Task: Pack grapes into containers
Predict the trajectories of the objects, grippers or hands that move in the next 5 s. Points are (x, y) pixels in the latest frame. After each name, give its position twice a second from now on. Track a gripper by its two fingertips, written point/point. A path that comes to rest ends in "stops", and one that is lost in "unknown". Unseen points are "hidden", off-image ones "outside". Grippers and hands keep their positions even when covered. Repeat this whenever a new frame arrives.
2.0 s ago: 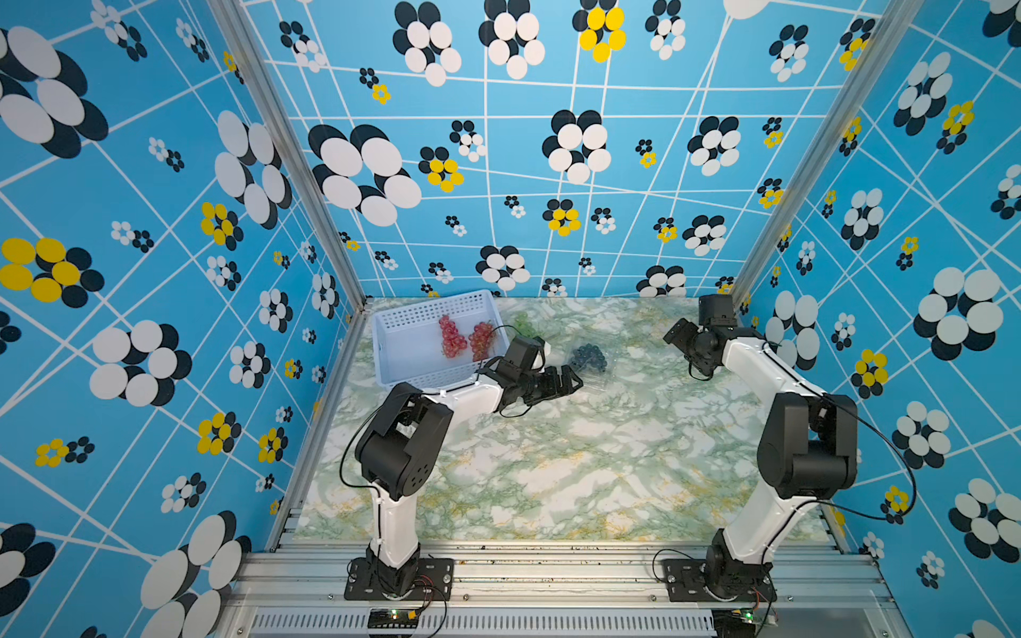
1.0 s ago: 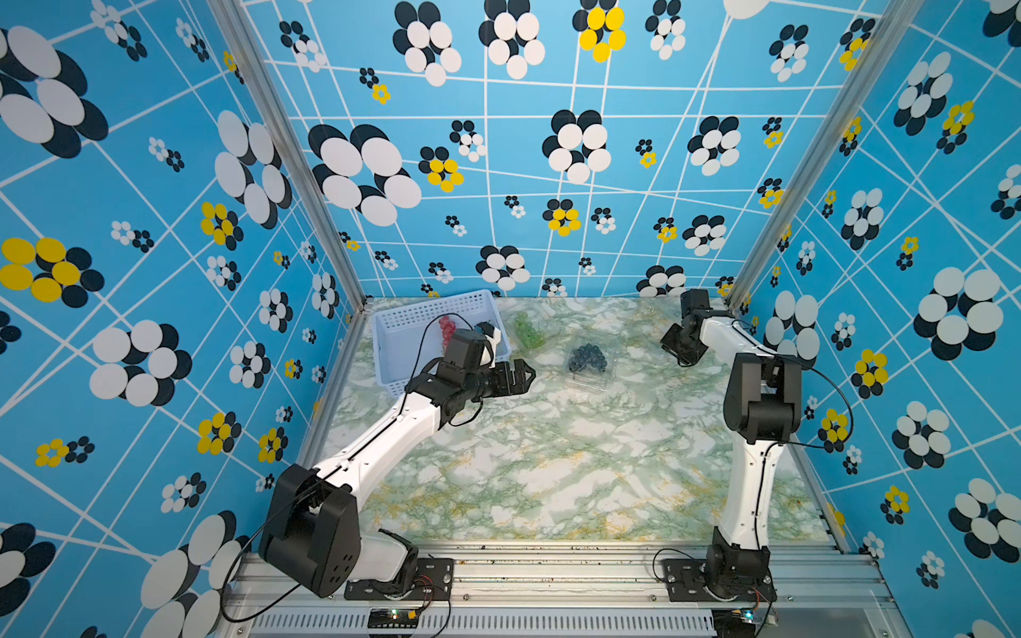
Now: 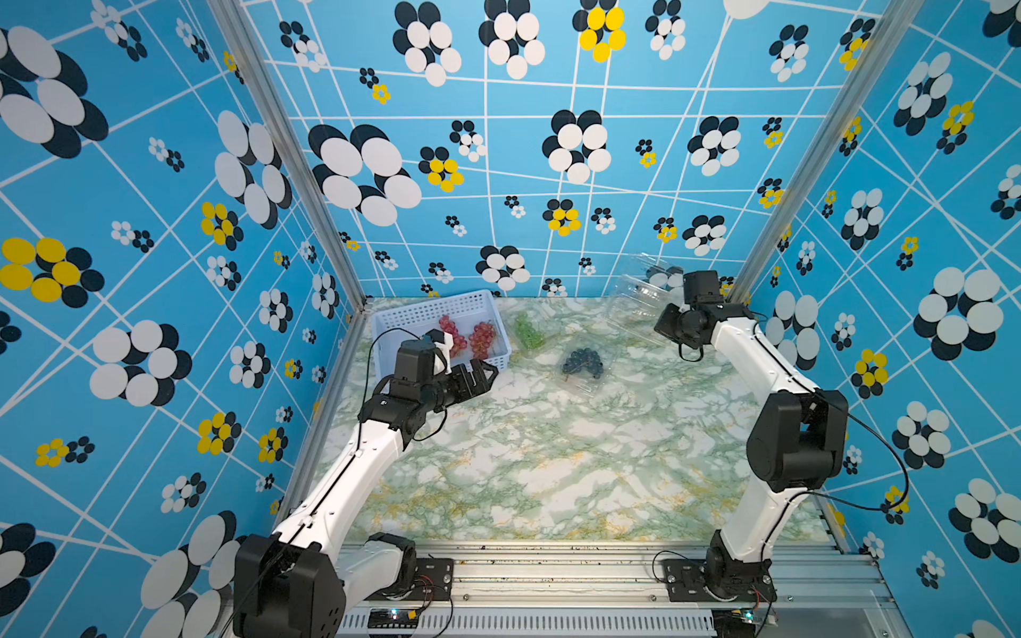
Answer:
clear plastic clamshell container: (646, 292) (541, 336) (520, 362) (520, 384) (518, 403) (514, 418) (510, 431) (510, 432) (510, 434) (510, 427) (509, 419)
robot's left gripper: (466, 384)/(497, 371) (449, 390)/(478, 373) (450, 395)/(479, 377) (451, 401)/(479, 383) (453, 402)/(481, 383) (459, 405)/(487, 388) (460, 407)/(487, 390) (462, 408)/(489, 391) (461, 408)/(489, 391) (460, 410)/(488, 392) (453, 404)/(481, 385)
robot's right gripper: (665, 329)/(665, 330) (561, 345)/(561, 345) (549, 399)/(550, 398) (553, 380)/(566, 374) (568, 388)/(601, 393) (550, 429)/(582, 439) (553, 444)/(578, 453) (568, 444)/(576, 447) (569, 422)/(572, 423) (560, 403)/(565, 402) (549, 389)/(567, 385)

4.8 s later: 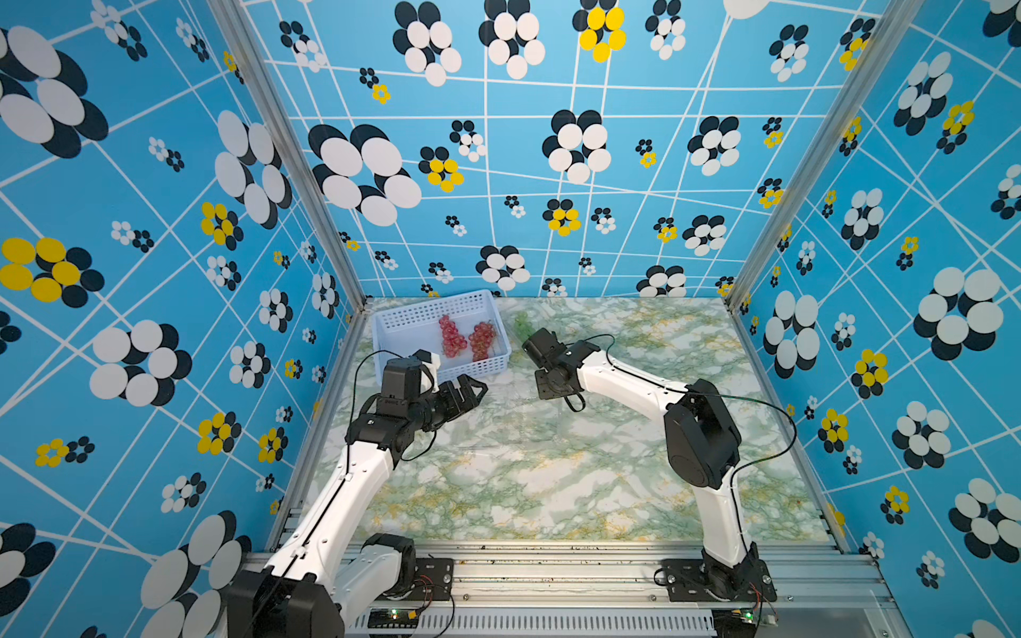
robot's left gripper: (457, 405)/(486, 387) (452, 400)/(481, 381) (443, 385)/(472, 364) (431, 365)/(457, 343) (437, 364)/(460, 344) (442, 362)/(464, 343) (451, 351)/(471, 332) (459, 343)/(477, 323) (451, 349)/(473, 327) (445, 356)/(469, 334) (441, 349)/(467, 330)
robot's right gripper: (550, 388)/(563, 385) (548, 390)/(570, 385) (545, 382)/(583, 375) (526, 355)/(564, 347) (519, 345)/(554, 336) (527, 346)/(561, 339) stops

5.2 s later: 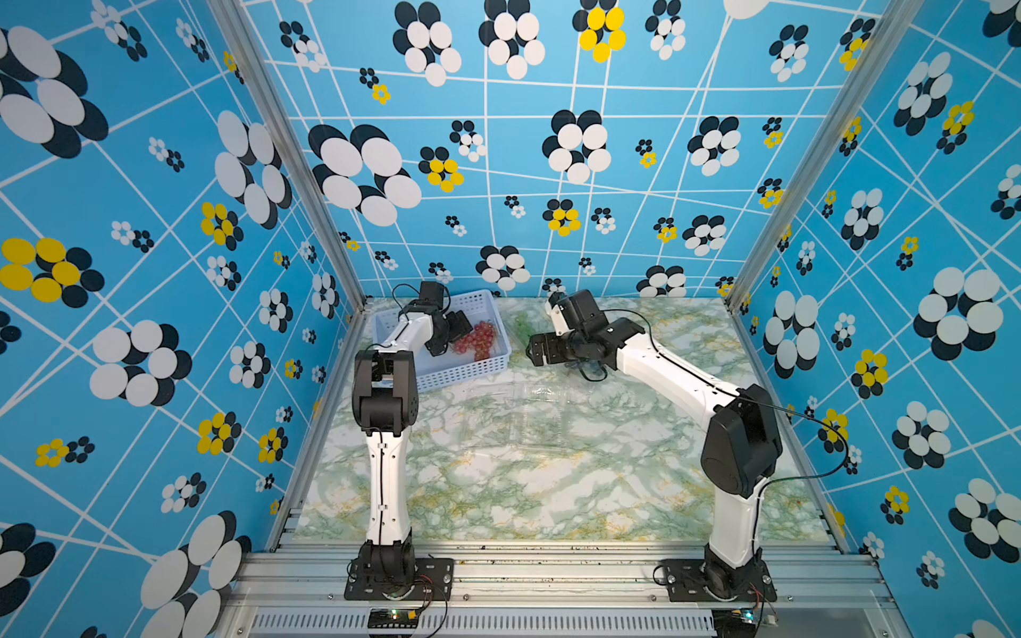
red grape bunch: (459, 340) (462, 340) (464, 337) (463, 327) (481, 349) (526, 388) (548, 409) (550, 421) (546, 429) (542, 426) (539, 423)
robot's left gripper: (445, 346)/(470, 329) (457, 338)/(467, 330) (463, 337)/(469, 332) (454, 319)/(461, 314) (481, 338)/(489, 333) (528, 385)/(538, 382) (548, 408)/(558, 406) (547, 416)/(558, 413) (543, 422)/(561, 419) (522, 406)/(546, 402) (487, 364)/(522, 356)
robot's right gripper: (528, 352)/(562, 347) (529, 352)/(563, 346) (529, 353)/(563, 348) (529, 356)/(563, 352) (542, 366)/(577, 363) (567, 382)/(604, 378) (579, 394)/(616, 389) (579, 394)/(617, 389) (579, 395)/(616, 390) (578, 394)/(616, 389) (574, 380)/(612, 376)

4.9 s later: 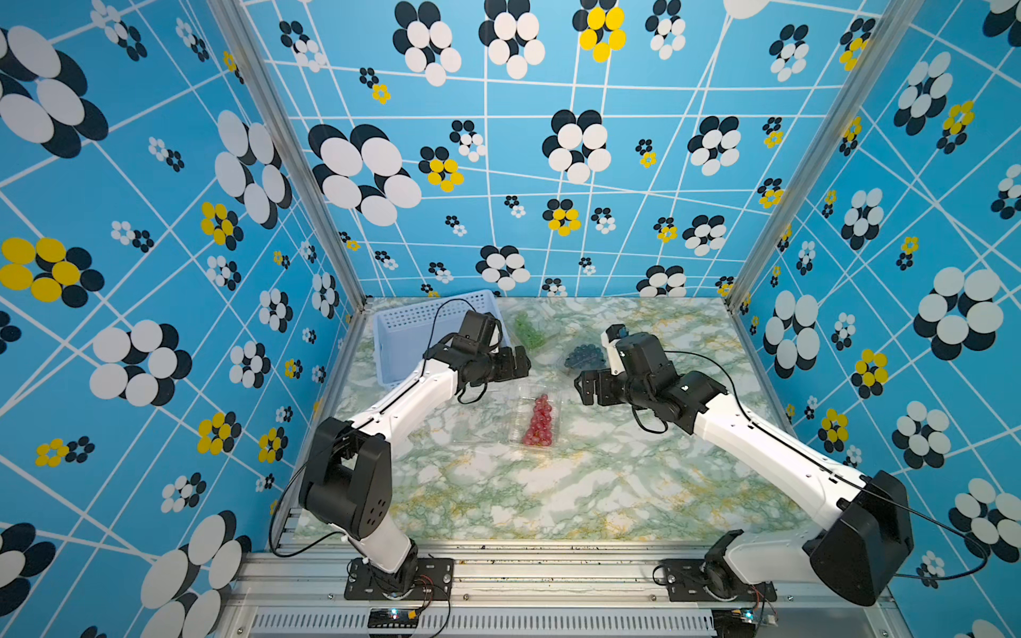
robot's left gripper: (494, 372)/(530, 365) (452, 337)/(482, 317) (469, 344)/(494, 324) (474, 348)/(497, 328) (479, 339)/(502, 320) (487, 336)/(499, 325) (488, 337)/(494, 331) (480, 330)/(487, 323) (474, 320)/(482, 313) (473, 331)/(487, 318) (476, 347)/(496, 331)
robot's right gripper: (576, 383)/(614, 379) (557, 359)/(594, 354) (539, 339)/(574, 333) (539, 339)/(574, 332) (542, 344)/(577, 337) (544, 348)/(580, 341) (545, 352)/(581, 345) stops

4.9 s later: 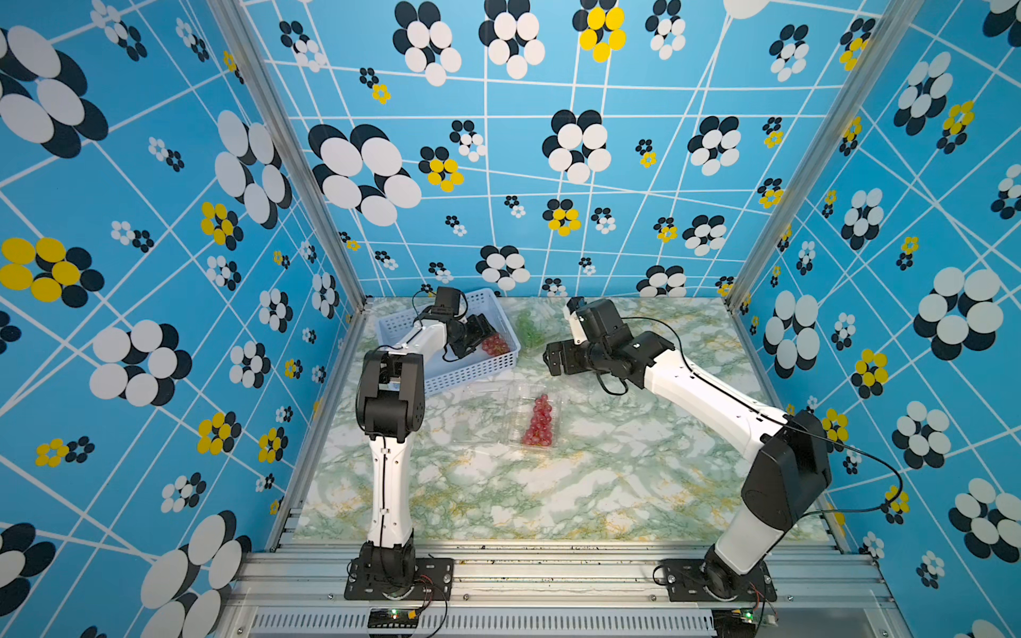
red-orange grape bunch: (493, 343) (495, 343) (497, 343) (492, 339) (491, 337) (508, 364) (532, 412) stops
robot's left gripper: (476, 347)/(496, 331) (483, 343)/(502, 328) (493, 339)/(500, 334) (484, 331)/(490, 326) (479, 316)/(485, 311) (511, 340)/(520, 335) (527, 391)/(537, 387) (530, 402)/(540, 398) (523, 398)/(541, 391) (486, 368)/(510, 354) (458, 390)/(487, 370)
robot's right gripper: (545, 358)/(581, 351) (543, 359)/(579, 352) (547, 355)/(583, 349) (546, 356)/(582, 351) (548, 363)/(584, 358) (563, 374)/(600, 370) (574, 386)/(612, 382) (572, 388)/(609, 385) (563, 403)/(599, 398) (546, 413)/(583, 404) (538, 415)/(575, 405)

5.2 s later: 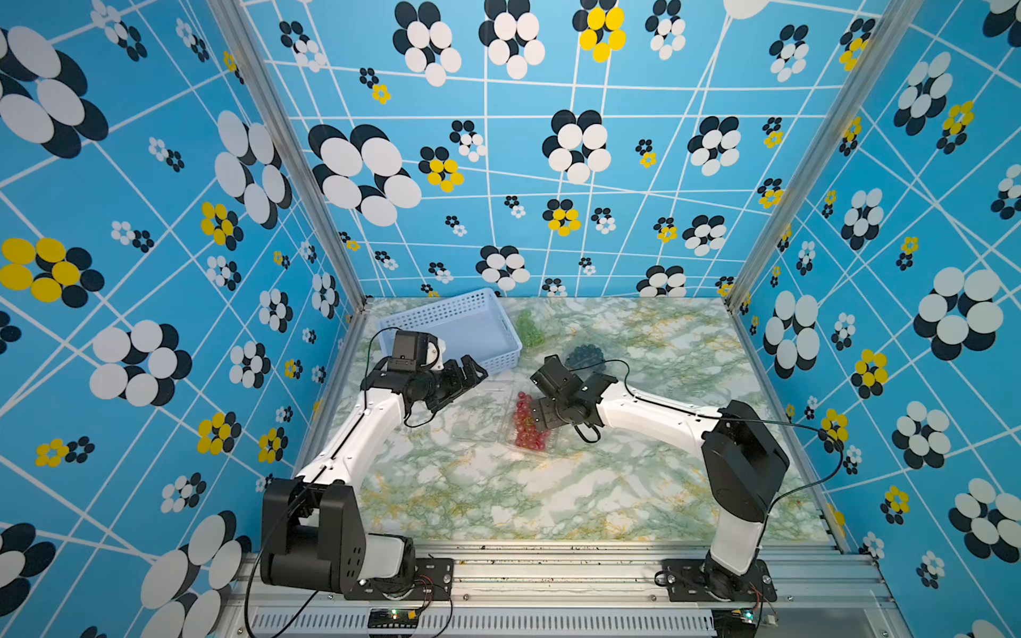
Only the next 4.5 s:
robot's left gripper: (458, 394)/(487, 374) (456, 397)/(484, 376) (457, 386)/(483, 364) (459, 378)/(485, 357) (463, 383)/(490, 362) (463, 383)/(488, 361) (455, 375)/(478, 352) (454, 369)/(476, 346) (453, 391)/(476, 367) (457, 412)/(483, 389)

